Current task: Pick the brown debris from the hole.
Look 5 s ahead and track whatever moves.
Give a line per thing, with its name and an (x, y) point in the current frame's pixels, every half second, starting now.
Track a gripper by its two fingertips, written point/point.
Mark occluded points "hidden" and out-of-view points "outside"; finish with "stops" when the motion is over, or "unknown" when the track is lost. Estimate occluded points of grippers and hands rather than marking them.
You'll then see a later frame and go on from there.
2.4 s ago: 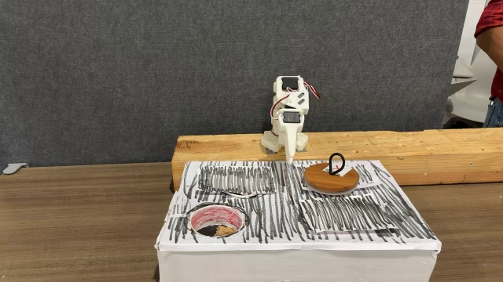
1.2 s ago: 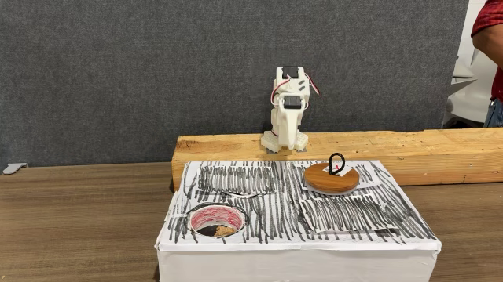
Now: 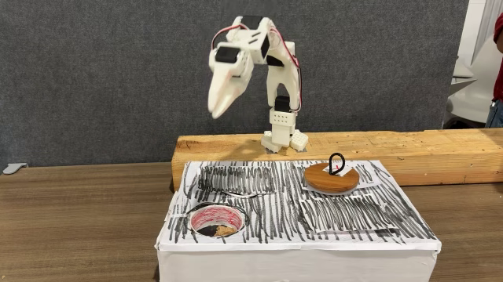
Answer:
crumpled brown paper ball: (226, 233) (226, 233) (226, 233) (226, 233) (226, 233) (226, 233) (226, 234) (225, 233) (219, 229) (214, 226) (213, 226)
white robot gripper: (214, 118)/(216, 117) (215, 154)/(218, 152) (217, 190)/(219, 188) (218, 204)/(221, 200) (215, 221)/(226, 211) (219, 236)/(229, 223) (214, 235)/(225, 224) (215, 241)/(228, 228) (220, 241)/(229, 232) (223, 239)/(228, 234) (224, 237)/(227, 234)

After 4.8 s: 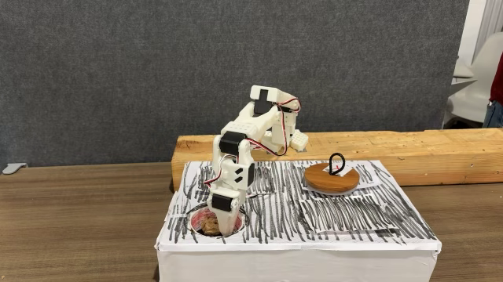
crumpled brown paper ball: (212, 226) (213, 226) (211, 226) (208, 226) (206, 227) (207, 226) (197, 166) (231, 147) (277, 143) (288, 140) (283, 180)
white robot gripper: (224, 237)/(227, 234) (221, 240)/(228, 234) (209, 241)/(224, 231) (199, 237)/(217, 228) (199, 234)/(214, 226) (202, 232)/(212, 223) (189, 170)/(203, 162) (226, 152)/(235, 144) (277, 147)/(278, 141) (287, 145)/(288, 139) (287, 144)/(288, 139)

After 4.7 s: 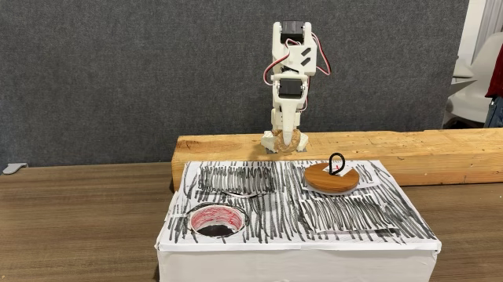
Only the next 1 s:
crumpled brown paper ball: (288, 140) (280, 207) (267, 213)

